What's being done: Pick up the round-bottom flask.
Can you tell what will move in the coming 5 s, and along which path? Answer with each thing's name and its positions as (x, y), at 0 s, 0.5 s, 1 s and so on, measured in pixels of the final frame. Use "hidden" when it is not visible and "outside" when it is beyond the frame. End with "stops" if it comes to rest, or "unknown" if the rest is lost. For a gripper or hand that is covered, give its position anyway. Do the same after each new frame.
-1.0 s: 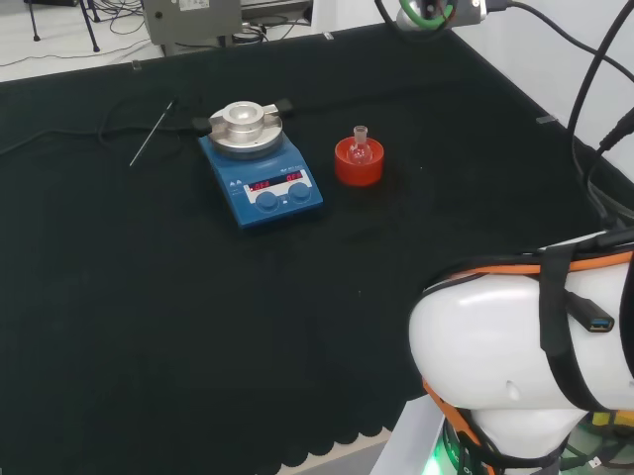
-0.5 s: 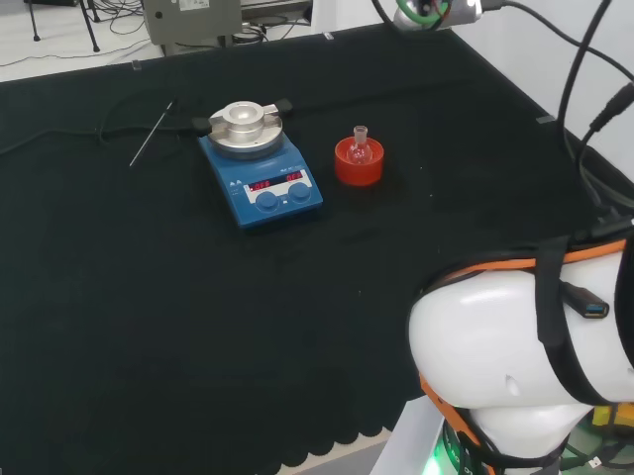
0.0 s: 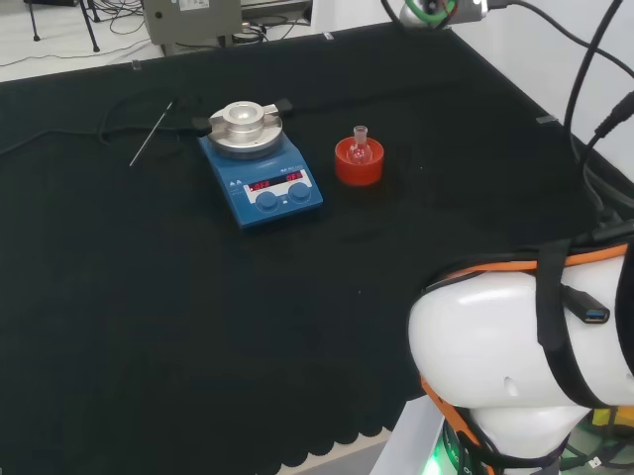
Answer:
robot's hand: outside outside outside (350, 43) (348, 57) (350, 78) (353, 105) (359, 112) (360, 119) (361, 124) (362, 126)

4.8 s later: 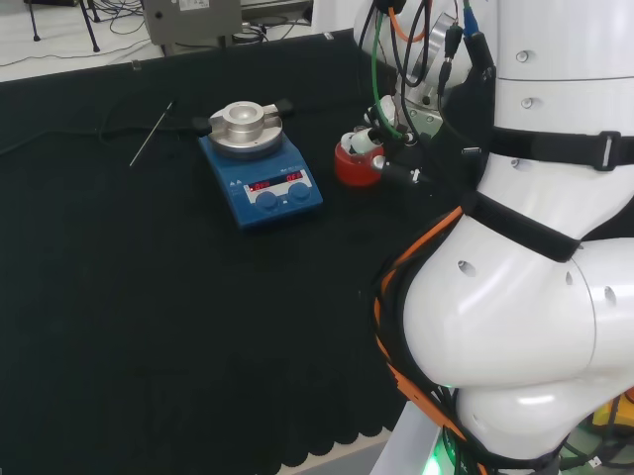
robot's hand: (361, 125) (360, 131) (360, 128) (361, 130) (361, 131) (363, 129) (366, 133) (357, 128) (349, 128) (346, 132) (345, 136)

